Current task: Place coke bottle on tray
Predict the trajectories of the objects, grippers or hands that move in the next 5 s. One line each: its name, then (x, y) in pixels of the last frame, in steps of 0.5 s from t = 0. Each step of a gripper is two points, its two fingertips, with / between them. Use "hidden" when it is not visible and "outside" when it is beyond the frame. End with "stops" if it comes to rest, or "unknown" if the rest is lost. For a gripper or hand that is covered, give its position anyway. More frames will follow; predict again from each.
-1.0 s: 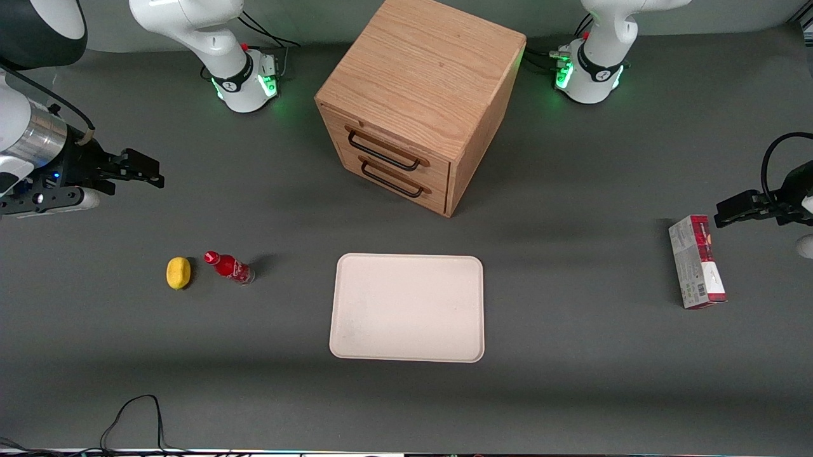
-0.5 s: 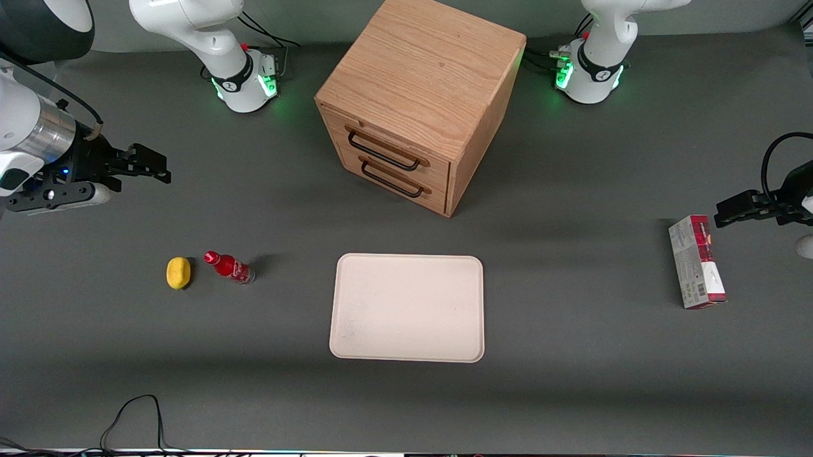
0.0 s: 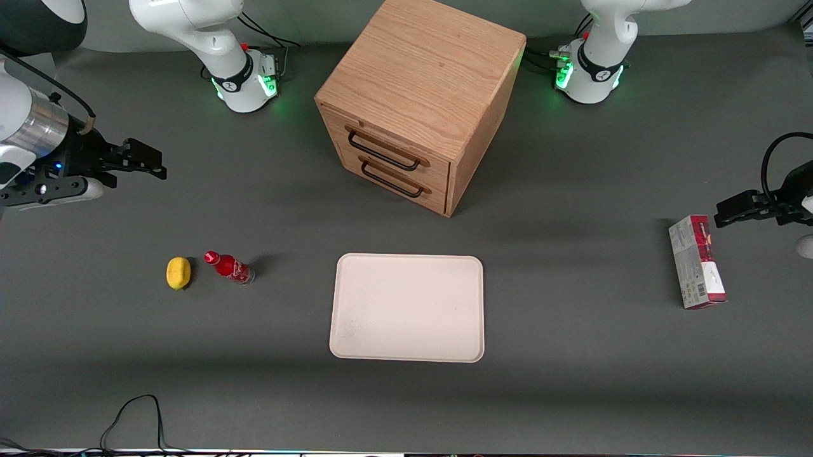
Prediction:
red coke bottle: (231, 268) (231, 268) (231, 268) (231, 268) (231, 268) (231, 268) (231, 268) (231, 268) (230, 269) (208, 255) (191, 240)
gripper: (119, 183)/(164, 175) (112, 174)/(158, 165) (107, 144)/(154, 135) (141, 195)/(183, 188) (179, 228)/(216, 223) (193, 248)/(228, 245) (194, 257)/(229, 253) (203, 262)/(226, 260) (209, 262)/(221, 261) (181, 249)/(194, 248) (140, 223)/(156, 221)

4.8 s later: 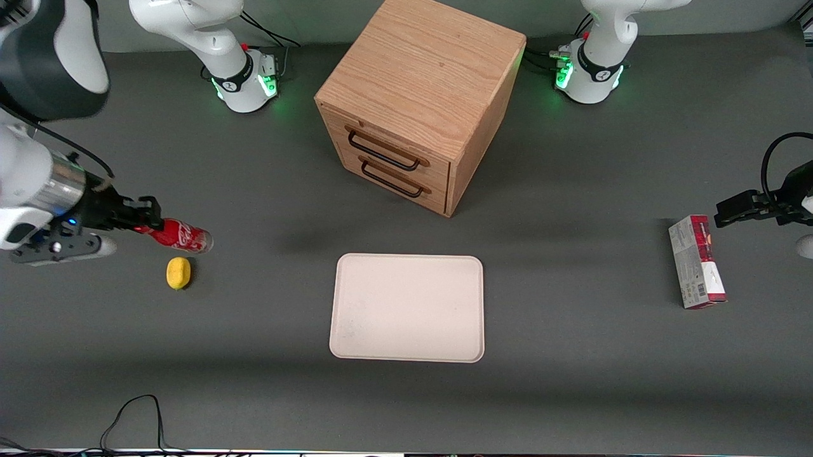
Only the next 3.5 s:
red coke bottle: (179, 235) (216, 249) (275, 290) (334, 330) (340, 330) stops
gripper: (147, 228)/(162, 226) (181, 241)/(196, 241) (280, 303)/(294, 304) (316, 321)/(330, 322) (326, 323)/(339, 324) (316, 323)/(349, 326) (277, 306)/(319, 309) (207, 245)/(251, 241)

